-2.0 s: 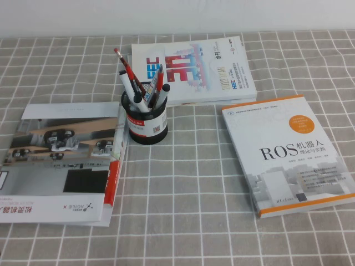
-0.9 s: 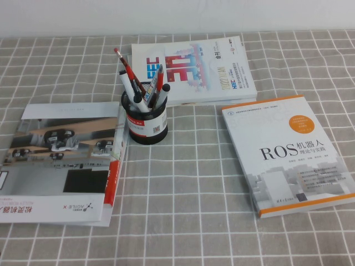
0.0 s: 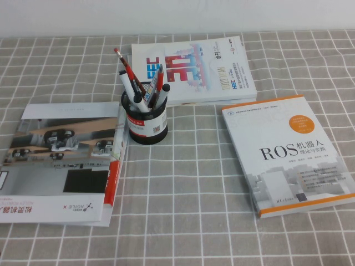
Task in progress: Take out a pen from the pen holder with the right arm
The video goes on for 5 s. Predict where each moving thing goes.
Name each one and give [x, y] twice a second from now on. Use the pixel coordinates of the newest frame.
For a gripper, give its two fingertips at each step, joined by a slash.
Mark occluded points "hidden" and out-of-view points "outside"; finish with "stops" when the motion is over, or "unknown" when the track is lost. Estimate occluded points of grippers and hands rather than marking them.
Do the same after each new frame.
black robot gripper: outside outside outside outside outside outside [308, 161]/[310, 150] [206, 152]/[207, 141] [175, 146]/[184, 132] [158, 129]/[168, 111] [142, 112]/[151, 91]

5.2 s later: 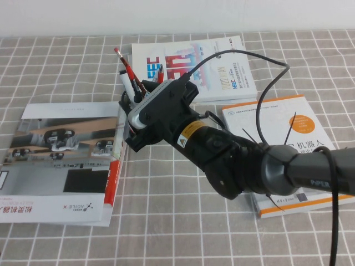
white marker with black cap: hidden hidden hidden hidden hidden hidden hidden hidden [177, 127] [202, 169] [204, 172]
black robot gripper: [135, 105]/[144, 83] [137, 105]/[145, 83] [138, 104]/[145, 84] [140, 96]/[145, 86] [133, 84]/[139, 76] [127, 75]/[135, 66] [127, 54]/[136, 45] [126, 22]/[137, 13] [162, 85]/[172, 81] [192, 131]/[204, 129] [193, 140]/[206, 138]

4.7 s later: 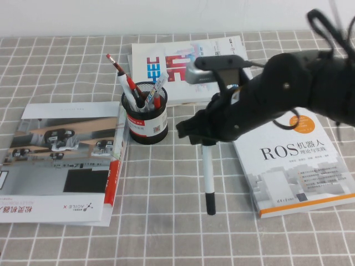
white marker with black cap: [208, 173] [201, 171] [212, 165] [197, 173] [193, 175] stops
black robot gripper: [200, 137]/[212, 135] [189, 142]/[202, 140] [197, 141]/[211, 138] [191, 143]/[211, 140] [200, 121]/[217, 116] [259, 176]/[260, 158] outside outside outside outside outside

